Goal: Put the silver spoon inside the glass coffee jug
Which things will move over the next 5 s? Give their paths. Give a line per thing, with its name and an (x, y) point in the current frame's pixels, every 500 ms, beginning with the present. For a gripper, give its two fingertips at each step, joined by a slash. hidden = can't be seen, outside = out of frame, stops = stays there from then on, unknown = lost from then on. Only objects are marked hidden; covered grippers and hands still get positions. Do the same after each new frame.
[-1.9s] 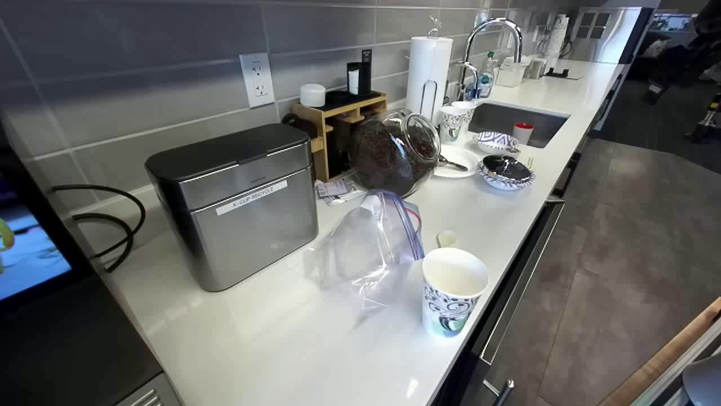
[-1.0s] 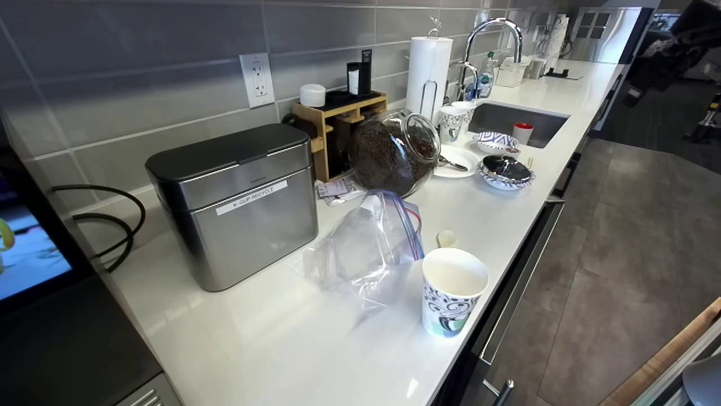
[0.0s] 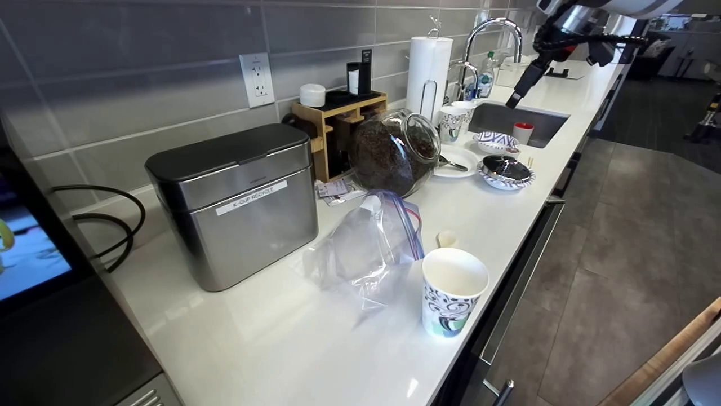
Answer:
gripper: (519, 96)/(510, 107) (500, 102)/(492, 112) (495, 105)/(488, 116) (488, 131)/(479, 141) (478, 146)/(468, 156) (472, 149)/(462, 159) (467, 152)/(458, 162) (463, 155)/(456, 163) (462, 158)/(456, 166) stops

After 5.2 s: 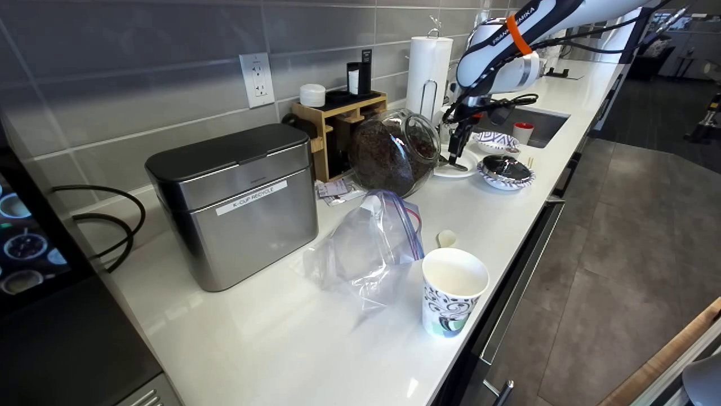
silver spoon: (449, 162) (449, 162) (449, 162) (448, 162) (448, 164) (450, 159) (452, 151) (455, 144) (472, 140) stops
gripper: (457, 156)/(452, 162) (452, 151)/(443, 162) (449, 156)/(443, 165) (448, 161)/(445, 165) (450, 161)/(445, 167) (448, 163)/(446, 166) (449, 154)/(447, 157) (454, 144)/(452, 147) (474, 143)/(473, 145) (492, 138)/(492, 141) (481, 132)/(482, 134)

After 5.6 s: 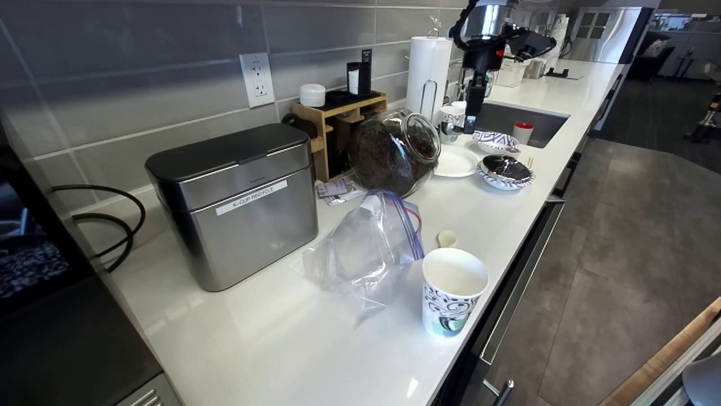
silver spoon: (465, 131) (443, 136) (430, 142) (424, 144) (419, 142) (414, 142) stops
gripper: (469, 133)/(469, 134) (448, 140)/(447, 141) (430, 144)/(428, 146) (425, 145)/(422, 147) (421, 146)/(417, 147) (416, 146)/(412, 147) (415, 146)/(411, 148) (416, 146)/(410, 148) (418, 143)/(407, 146) (422, 140)/(409, 144) (423, 143)/(422, 143)

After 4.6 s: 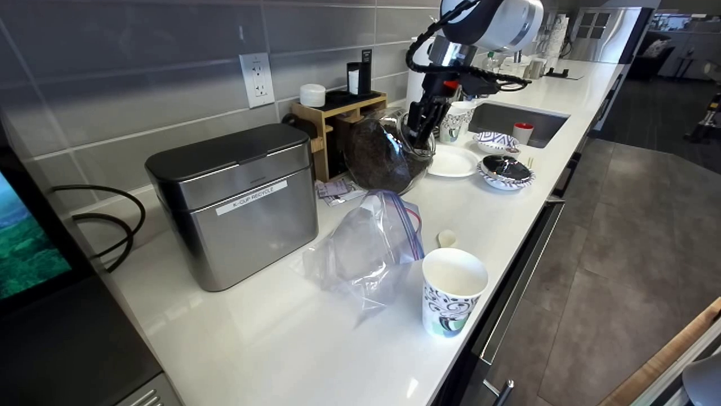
gripper: (422, 142)/(411, 145) (425, 141)/(424, 141) (441, 145)/(441, 145) (451, 154)/(450, 154) (446, 155)/(446, 155) (444, 155)/(444, 155) (437, 153)/(437, 153) stops

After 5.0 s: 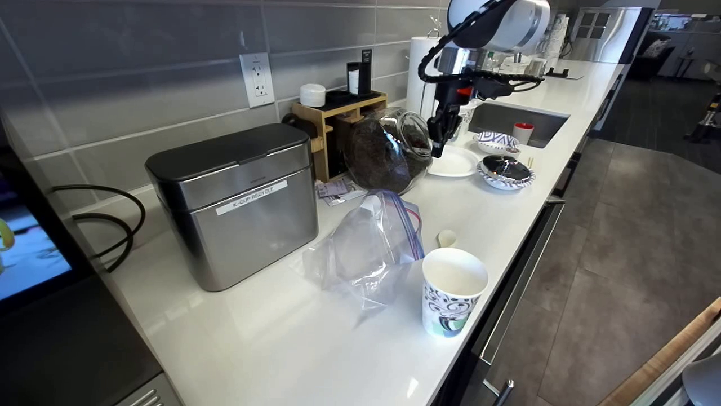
gripper: (436, 157)/(436, 157) (435, 156)/(435, 156) (430, 150)/(430, 150) (425, 150)/(425, 150) (422, 148)/(422, 148) (430, 145)/(421, 147) (449, 141)/(431, 144) (455, 133)/(438, 139) (466, 127)/(450, 134) (479, 118)/(466, 124) (487, 109)/(473, 115)

